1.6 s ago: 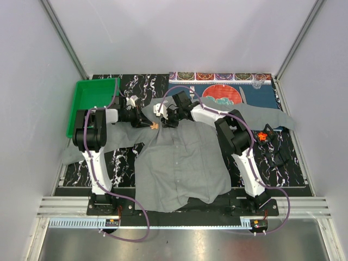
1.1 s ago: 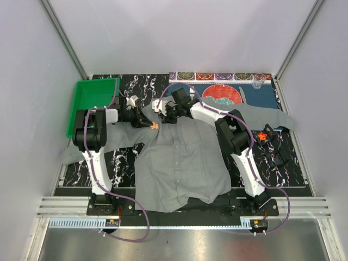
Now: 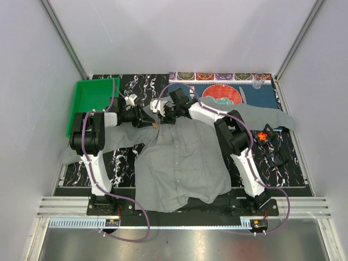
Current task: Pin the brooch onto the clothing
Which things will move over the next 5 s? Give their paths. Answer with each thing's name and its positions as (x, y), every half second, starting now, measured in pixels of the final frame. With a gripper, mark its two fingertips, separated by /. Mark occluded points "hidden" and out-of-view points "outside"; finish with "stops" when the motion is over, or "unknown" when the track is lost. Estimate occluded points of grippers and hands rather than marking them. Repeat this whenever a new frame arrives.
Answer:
robot's right gripper: (160, 123)/(160, 123) (157, 122)/(157, 122) (155, 124)/(155, 124) (156, 123)/(156, 122) (156, 123)/(156, 123) (155, 123)/(155, 123) (154, 123)/(154, 123) (155, 122)/(155, 122) (156, 122)/(156, 122) (155, 123)/(155, 123) (154, 126)/(155, 118)

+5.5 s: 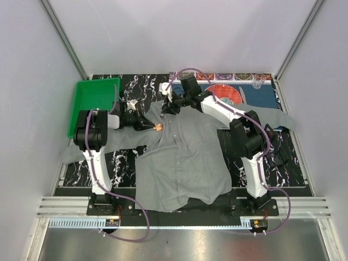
robot's right gripper: (161, 112)/(161, 110) (163, 121)/(163, 120) (162, 121)/(162, 120) (167, 132)/(166, 130) (164, 131)/(163, 129) (160, 131)/(160, 130) stops

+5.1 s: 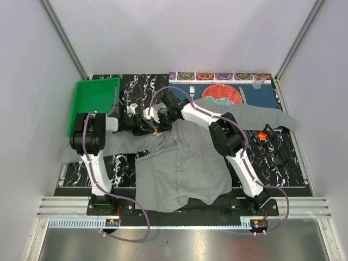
robot's right gripper: (158, 132)/(158, 132) (158, 132)/(158, 132) (158, 132)/(158, 132) (158, 131)/(158, 131) (157, 130)/(157, 130) (157, 130)/(157, 130) (156, 129)/(156, 129) (156, 128)/(156, 128) (156, 128)/(156, 128) (155, 127)/(156, 122) (158, 124)/(159, 119)

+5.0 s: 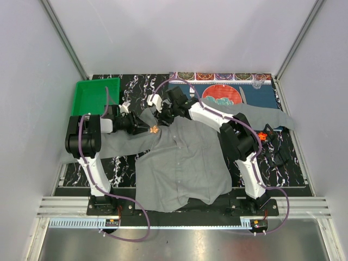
orange leaf brooch: (154, 129) (153, 129) (153, 129) (153, 129) (153, 129) (155, 129) (158, 129) (160, 128) (161, 127) (161, 127) (155, 128)
robot's left gripper: (147, 129)/(149, 127) (141, 132)/(141, 131) (138, 132)/(141, 130) (146, 129)/(150, 127) (147, 132)/(150, 129) (150, 130)/(152, 127) (157, 128)/(159, 127) (159, 126)/(161, 125) (145, 127)/(150, 127) (137, 136)/(142, 136) (122, 138)/(128, 138)
robot's right gripper: (159, 124)/(160, 120) (167, 134)/(168, 130) (171, 135)/(173, 132) (161, 125)/(163, 123) (158, 130)/(160, 129) (159, 130)/(159, 130) (160, 130)/(162, 129) (168, 122)/(171, 121) (173, 126)/(175, 125) (179, 132)/(181, 131) (181, 134)/(183, 133)

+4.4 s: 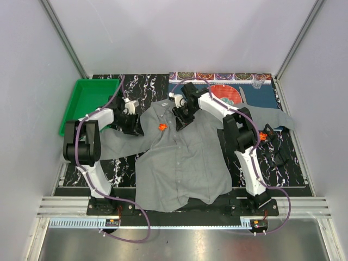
orange leaf brooch: (162, 127) (156, 128) (150, 129) (147, 130) stops
robot's left gripper: (138, 135)/(143, 135) (126, 138)/(132, 138) (120, 136)/(127, 136) (128, 97)/(143, 108) (134, 91)/(148, 102) (157, 114)/(166, 128) (163, 110)/(171, 121) (166, 107)/(172, 116) stops
robot's right gripper: (178, 130)/(180, 129) (181, 134)/(183, 133) (180, 133)/(184, 131) (196, 100)/(206, 90) (240, 121)/(255, 112) (253, 151)/(262, 138) (255, 130)/(255, 121) (260, 142)/(257, 133) (267, 140)/(263, 130) (264, 140)/(261, 131) (263, 141)/(260, 132)

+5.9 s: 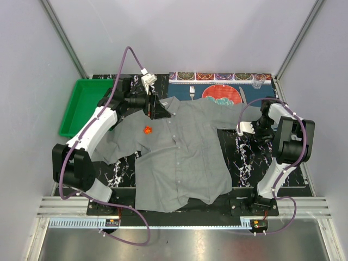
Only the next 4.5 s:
orange leaf brooch: hidden hidden hidden (193, 78) (187, 91) (181, 102) hidden hidden hidden (153, 100)
robot's left gripper: (165, 108)/(171, 115) (165, 108)/(171, 115) (155, 112)/(161, 114) (153, 93)/(162, 100) (161, 92)/(170, 99) (169, 96)/(178, 101) (177, 97)/(184, 102) (182, 100)/(183, 101) (162, 92)/(163, 93) (156, 100)/(156, 101)
robot's right gripper: (263, 140)/(260, 133) (261, 139)/(258, 132) (230, 110)/(228, 102) (195, 76)/(198, 65) (183, 99)/(186, 89) (180, 104)/(183, 94) (181, 105)/(184, 95) (180, 107)/(183, 97) (197, 96)/(209, 82) (183, 91)/(185, 94)

